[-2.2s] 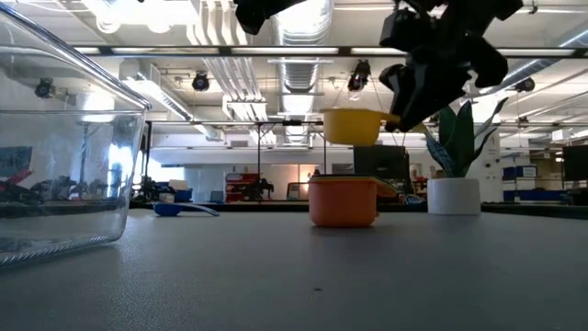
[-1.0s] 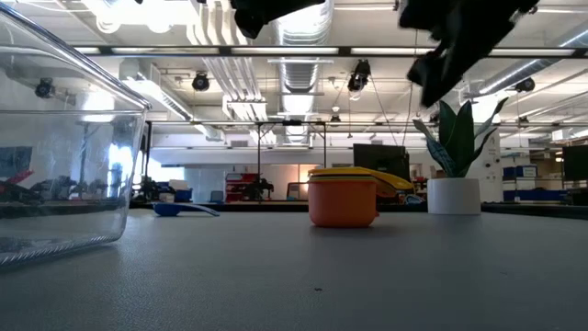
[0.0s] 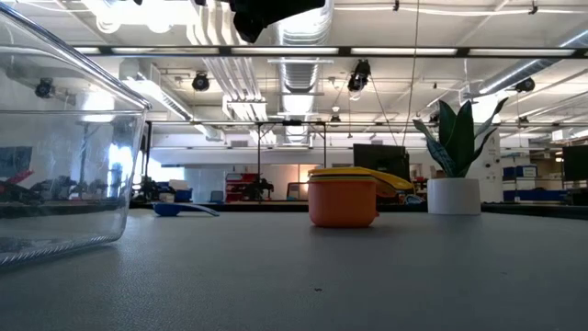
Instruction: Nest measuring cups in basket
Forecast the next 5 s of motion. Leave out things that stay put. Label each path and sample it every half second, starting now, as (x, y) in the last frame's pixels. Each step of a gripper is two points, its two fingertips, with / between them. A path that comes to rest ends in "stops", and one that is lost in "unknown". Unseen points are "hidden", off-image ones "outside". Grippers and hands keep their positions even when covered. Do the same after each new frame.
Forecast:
teal measuring cup: hidden hidden hidden hidden (548, 200) (498, 200) (498, 200) (498, 200) (485, 192) (426, 158) (378, 154)
robot's left gripper: outside (323, 4)/outside (322, 6)/outside (322, 7)/outside (321, 11)/outside (320, 15)/outside (320, 15)/outside (320, 16)/(323, 0) (320, 17)/(323, 1) (316, 16)/(321, 2) (314, 5)/outside
robot's right gripper: outside outside outside outside (582, 191)/(582, 191) (556, 157)/(548, 156) (516, 125)/(484, 134) (490, 155)/(462, 168) (480, 163)/(476, 164) (412, 105)/(411, 105) (366, 127)/(366, 127)

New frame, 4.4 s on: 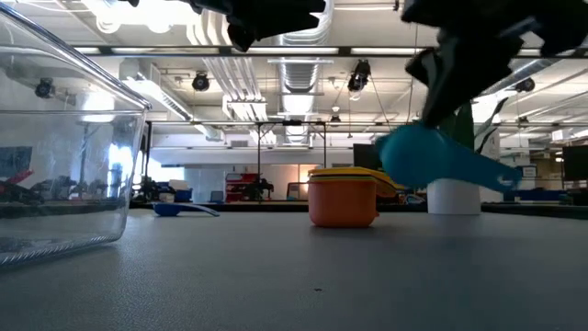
teal measuring cup: (435, 159) (388, 155) (358, 160) (356, 180) stops
red measuring cup: hidden hidden hidden hidden hidden hidden hidden (332, 205) (329, 205) (334, 160) (346, 118)
robot's left gripper: (318, 19)/(322, 5) (314, 5)/outside (313, 8)/outside (312, 12)/outside (301, 19)/(304, 6) (293, 17)/(298, 6) (295, 12)/(299, 1) (295, 11)/(299, 0) (295, 11)/(299, 0) (295, 11)/(299, 0) (275, 8)/outside
robot's right gripper: (427, 128)/(426, 128) (367, 108)/(367, 108) (357, 147)/(356, 146) (366, 143)/(354, 131) (372, 132)/(368, 129) (358, 177)/(349, 170) (351, 199)/(342, 193) (356, 214)/(347, 209) (353, 212)/(350, 209) (352, 177)/(350, 175) (375, 123)/(367, 125)

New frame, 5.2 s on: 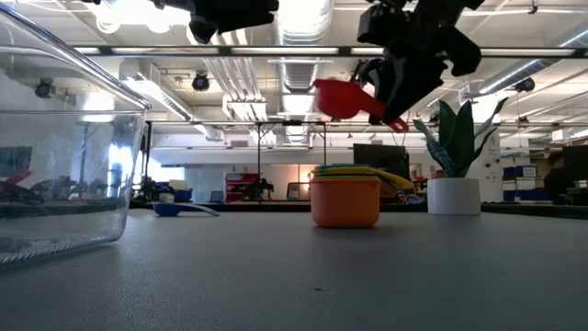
red measuring cup: (353, 102) (356, 138) (357, 177) stops
dark blue measuring cup: (180, 210) (180, 210) (180, 210) (180, 210) (180, 210) (180, 210) (194, 195) (265, 125) (335, 54) (361, 80) (372, 122)
robot's left gripper: (273, 15)/(277, 4) (274, 17)/(278, 6) (274, 20)/(278, 10) (214, 98)/(218, 97) (172, 161)/(179, 159) (163, 198)/(170, 199) (167, 210)/(170, 211) (207, 169)/(207, 169) (300, 62)/(300, 62) (347, 109)/(347, 109) (338, 130)/(338, 130)
robot's right gripper: (382, 122)/(373, 123) (389, 155)/(377, 153) (387, 161)/(369, 155) (405, 111)/(394, 111) (417, 102)/(405, 104) (417, 102)/(406, 104) (416, 102)/(405, 104) (416, 105)/(406, 103) (426, 62)/(420, 59) (455, 27)/(449, 29) (463, 36)/(456, 38)

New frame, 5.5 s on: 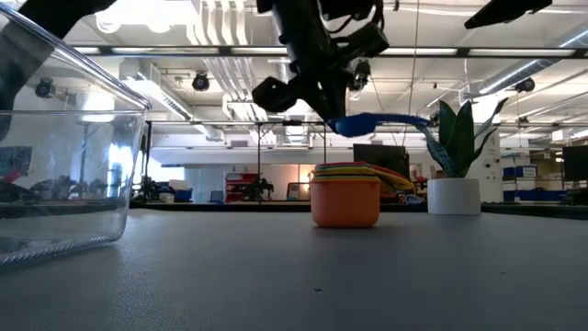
yellow measuring cup: (355, 187) (355, 187) (355, 187) (355, 187) (355, 187) (354, 187) (352, 187) (349, 187) (346, 186) (342, 185) (338, 185)
orange measuring cup: (349, 202) (349, 202) (349, 202) (349, 202) (349, 202) (349, 202) (348, 202) (346, 202) (343, 202) (339, 201) (335, 200)
green measuring cup: (352, 195) (352, 195) (352, 195) (352, 195) (352, 195) (352, 195) (350, 195) (348, 195) (345, 194) (341, 193) (337, 192)
teal measuring cup: (356, 180) (356, 180) (356, 180) (356, 180) (356, 180) (356, 180) (353, 180) (350, 180) (347, 180) (343, 180) (339, 180)
red measuring cup: (357, 177) (357, 177) (357, 177) (357, 177) (357, 177) (357, 177) (354, 177) (351, 177) (348, 176) (344, 176) (340, 176)
dark blue measuring cup: (369, 124) (360, 140) (359, 153) (359, 170) (359, 170) (359, 170) (356, 170) (352, 170) (349, 170) (345, 170) (341, 170)
robot's left gripper: (338, 130)/(338, 130) (334, 144)/(334, 144) (331, 161)/(331, 161) (322, 164)/(337, 156) (312, 41)/(327, 28) (314, 19)/(322, 7) outside (297, 7)/outside (296, 1)/outside stops
robot's right gripper: (465, 35)/(457, 38) (463, 32)/(455, 35) (462, 32)/(454, 34) (462, 31)/(454, 34) (454, 71)/(436, 72) (427, 122)/(405, 123) (411, 155)/(381, 151) (377, 196)/(348, 186) (388, 214)/(354, 209) (380, 204)/(361, 201) (381, 207)/(370, 205)

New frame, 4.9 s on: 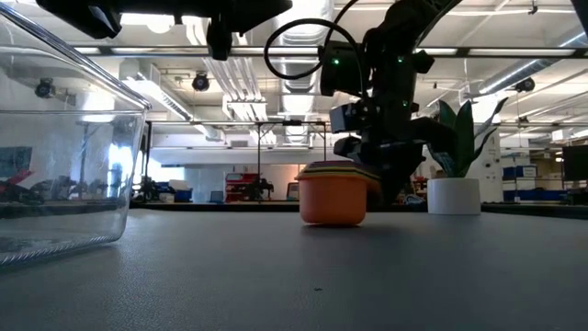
yellow measuring cup: (338, 185) (337, 187) (336, 186) (332, 157) (307, 92) (282, 64) (279, 63) (274, 44) (272, 41) (263, 25) (256, 10)
orange measuring cup: (335, 200) (335, 201) (333, 202) (328, 172) (301, 106) (277, 77) (274, 74) (267, 55) (266, 52) (255, 38) (247, 22)
green measuring cup: (337, 192) (337, 194) (335, 194) (330, 165) (304, 98) (279, 71) (277, 68) (271, 50) (269, 47) (259, 32) (252, 15)
teal measuring cup: (339, 179) (338, 181) (337, 180) (333, 152) (310, 86) (286, 60) (283, 58) (277, 40) (276, 37) (266, 21) (261, 7)
red measuring cup: (340, 176) (339, 178) (338, 177) (334, 148) (311, 83) (288, 56) (286, 54) (280, 36) (278, 33) (269, 19) (263, 4)
dark blue measuring cup: (341, 170) (340, 172) (339, 171) (334, 143) (314, 77) (292, 52) (289, 50) (284, 31) (282, 28) (274, 15) (268, 2)
clear plastic basket: (62, 149) (62, 149) (62, 149) (62, 149) (62, 149) (62, 149) (62, 149) (62, 149) (62, 149) (62, 149) (78, 149)
robot's left gripper: outside outside outside outside outside (136, 38)/(133, 29) (133, 13)/(130, 5) (85, 36)/(77, 24) (57, 111)/(30, 100) (51, 131)/(27, 127) (39, 146)/(35, 146)
robot's right gripper: (381, 207)/(370, 205) (385, 207)/(369, 205) (381, 211)/(371, 208) (379, 191)/(369, 188) (353, 141)/(347, 143) (325, 113)/(322, 118) (321, 110)/(319, 116) (317, 96)/(315, 103) (315, 93)/(313, 100) (307, 86)/(305, 94) (294, 58)/(292, 69)

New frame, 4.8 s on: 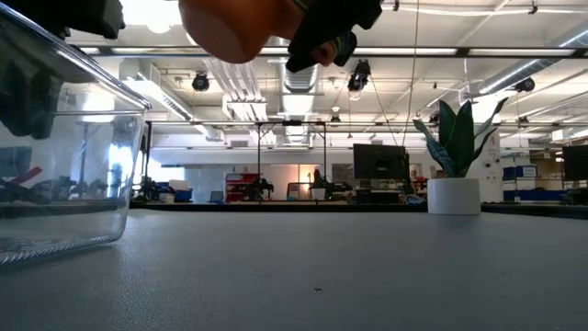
yellow measuring cup: (254, 8) (258, 12) (250, 4) (233, 0) (133, 19) (84, 100) (68, 165) (72, 179) stops
orange measuring cup: (245, 20) (250, 24) (241, 15) (224, 6) (121, 34) (74, 118) (58, 184) (61, 197) stops
green measuring cup: (250, 14) (254, 17) (246, 8) (229, 2) (127, 26) (79, 108) (63, 174) (66, 188) stops
teal measuring cup: (259, 6) (263, 8) (254, 2) (238, 0) (138, 14) (89, 91) (73, 155) (77, 169) stops
red measuring cup: (262, 4) (266, 6) (258, 1) hidden (119, 12) (93, 84) (77, 147) (82, 161) stops
dark blue measuring cup: (266, 2) (270, 3) (262, 0) hidden (124, 6) (99, 75) (85, 136) (90, 150) stops
clear plastic basket: (62, 149) (101, 149) (122, 155) (127, 156) stops
robot's left gripper: (38, 138)/(22, 135) (79, 131)/(79, 131) (146, 112)/(144, 110) (150, 71)/(145, 59) (142, 15)/outside outside outside outside outside outside outside
robot's right gripper: (292, 59)/(291, 70) (298, 61)/(296, 72) (289, 51)/(288, 63) (273, 33)/(272, 47) (199, 77)/(204, 88) (152, 172)/(162, 174) (154, 173)/(165, 175) (167, 83)/(179, 103) outside outside outside

